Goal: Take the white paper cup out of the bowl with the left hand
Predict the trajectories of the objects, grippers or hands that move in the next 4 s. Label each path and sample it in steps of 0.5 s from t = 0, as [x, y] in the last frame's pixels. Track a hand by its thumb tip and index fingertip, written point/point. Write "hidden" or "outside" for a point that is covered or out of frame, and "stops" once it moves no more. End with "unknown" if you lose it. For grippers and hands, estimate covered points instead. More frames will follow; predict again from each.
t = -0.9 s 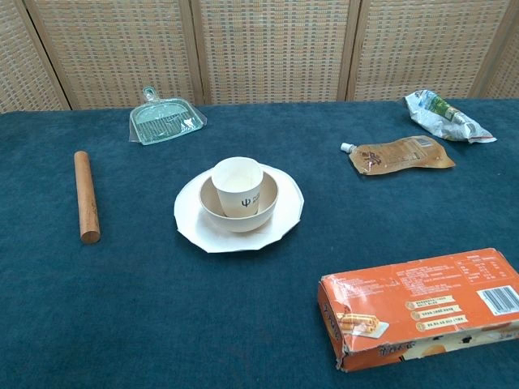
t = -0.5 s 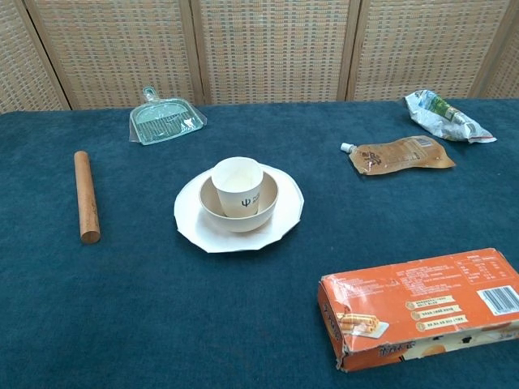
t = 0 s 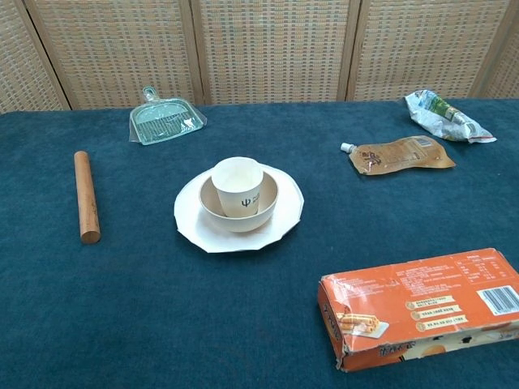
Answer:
white paper cup: [238, 187] [238, 187] [239, 187] [241, 189] [244, 179] [176, 137] [129, 171] [118, 180] [119, 182]
left robot hand: outside outside [165, 181]/[204, 126] [219, 194]/[247, 157] [226, 187]/[250, 153] [159, 144]/[183, 106] [114, 178]/[135, 144] [101, 204]/[139, 140] [41, 160]/[74, 73]

